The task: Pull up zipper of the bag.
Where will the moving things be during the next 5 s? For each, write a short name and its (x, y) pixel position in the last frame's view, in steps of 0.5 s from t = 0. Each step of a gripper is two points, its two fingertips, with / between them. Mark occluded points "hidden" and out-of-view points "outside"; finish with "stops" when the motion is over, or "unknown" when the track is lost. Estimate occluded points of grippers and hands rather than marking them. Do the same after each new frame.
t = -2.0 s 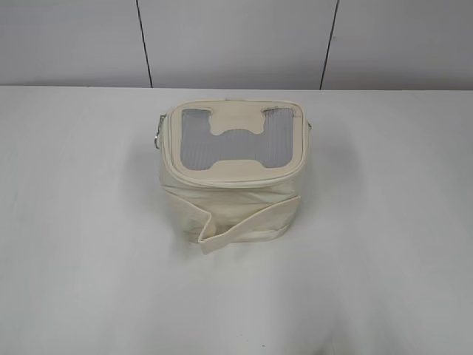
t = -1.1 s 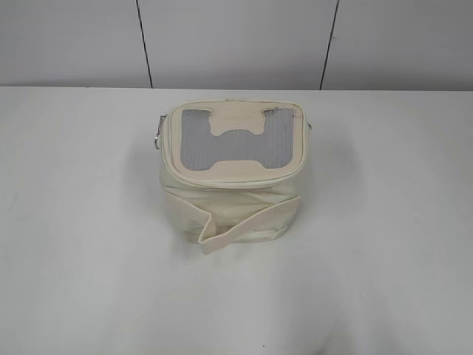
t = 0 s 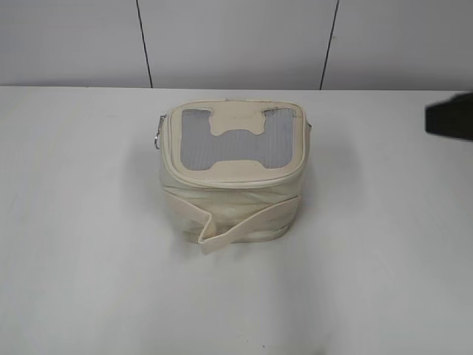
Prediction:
robot's left gripper: outside outside outside outside (81, 108)/(94, 113) (121, 129)/(137, 151) (138, 124)/(155, 144) (159, 137)/(160, 138) (137, 147)/(137, 148) (118, 187)/(119, 187) (119, 138)/(142, 163)
robot's right gripper: (435, 121)/(456, 112) (248, 74)/(259, 65) (200, 98)/(210, 91) (207, 113)/(208, 112) stops

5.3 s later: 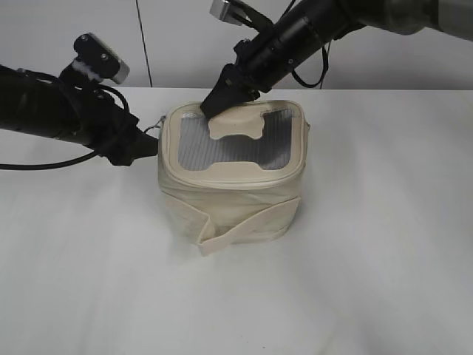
metal ring zipper pull: (154, 129) (159, 123) (160, 123) (146, 133) (153, 129) (151, 134) (155, 127) (153, 132) (146, 143) (151, 158) (200, 192)
metal ring zipper pull: (308, 131) (308, 143) (308, 142) (305, 133) (305, 134) (305, 134) (305, 144) stops
robot's left gripper: (137, 125)/(158, 148) (164, 122)/(171, 136) (174, 132)/(174, 132) (146, 152)/(146, 153) (141, 173)/(141, 173) (122, 146)/(140, 170) (151, 125)/(165, 145) (159, 138)/(160, 139) (136, 144)/(137, 145) (130, 176)/(131, 177) (209, 223)/(209, 224)

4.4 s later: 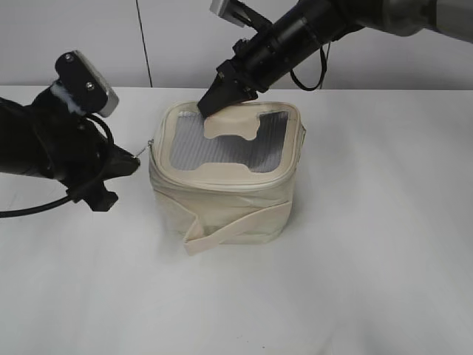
metal ring zipper pull: (141, 152) (190, 185) (217, 208) (214, 210) (216, 206) (217, 207) (218, 205) (220, 203) stops
robot's left gripper: (132, 167)/(133, 168) (191, 220)/(192, 221) (221, 219)/(224, 224) (153, 125)/(169, 137) (240, 80)/(246, 92) (268, 102)/(275, 116) (266, 115)/(268, 117) (268, 113)/(269, 114) stops
robot's right gripper: (203, 109)/(204, 109) (201, 108)/(203, 108) (202, 104)/(209, 104) (293, 55)/(309, 62) (331, 146)/(350, 150) (323, 159)/(341, 162) (321, 159)/(338, 162) (325, 164)/(343, 163) (297, 171)/(313, 169) (291, 154)/(308, 152) (290, 153)/(292, 153)

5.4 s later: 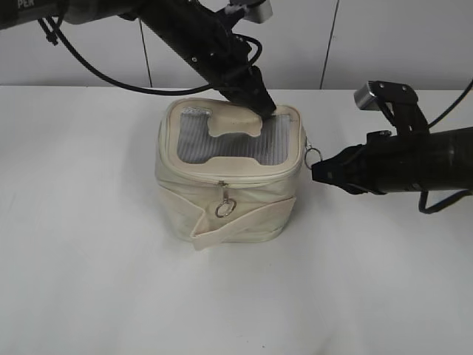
cream fabric bag with mesh lid: (231, 169) (237, 168) (227, 159) (228, 161) stops
metal ring zipper pull: (225, 202) (241, 195) (233, 183) (234, 191) (232, 194) (229, 196) (227, 197) (226, 198) (225, 199) (224, 200) (221, 199)
metal ring zipper pull: (312, 155) (310, 149) (295, 139) (297, 142) (296, 140) (296, 140) (296, 139) (296, 138) (301, 143) (305, 158) (272, 187)
robot's left gripper: (268, 111)/(269, 112) (268, 105)/(269, 105) (258, 99)/(259, 100) (258, 105)/(259, 107) (259, 107)/(260, 109) (259, 109)/(260, 111) (260, 110)/(261, 111) (259, 110)/(260, 111) (259, 110)/(260, 111) (262, 112)/(263, 113) (263, 108)/(264, 109)
robot's right gripper: (315, 175)/(316, 175) (317, 186)/(320, 185) (294, 157)/(311, 147) (313, 154)/(330, 145) (294, 144)/(309, 134) (287, 152)/(301, 142) (282, 139)/(297, 129) (279, 136)/(284, 132) (291, 148)/(292, 147) (306, 178)/(307, 178) (268, 225)/(269, 224)

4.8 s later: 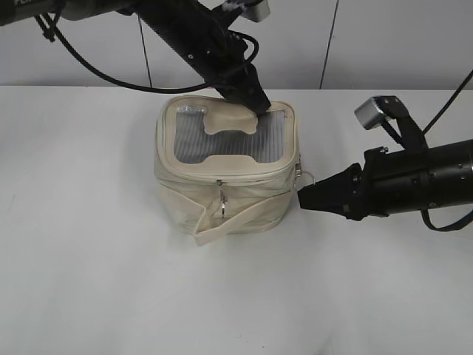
metal ring zipper pull: (305, 177) (236, 197) (226, 198) stops
robot's left gripper: (263, 109)/(264, 110) (263, 108)/(264, 109) (256, 97)/(266, 101) (175, 67)/(188, 72) (6, 107)/(25, 113) outside stops
robot's right gripper: (301, 203)/(302, 202) (207, 222)/(208, 221) (235, 248)/(257, 240) (356, 222)/(387, 220) (433, 265)/(472, 257) outside stops

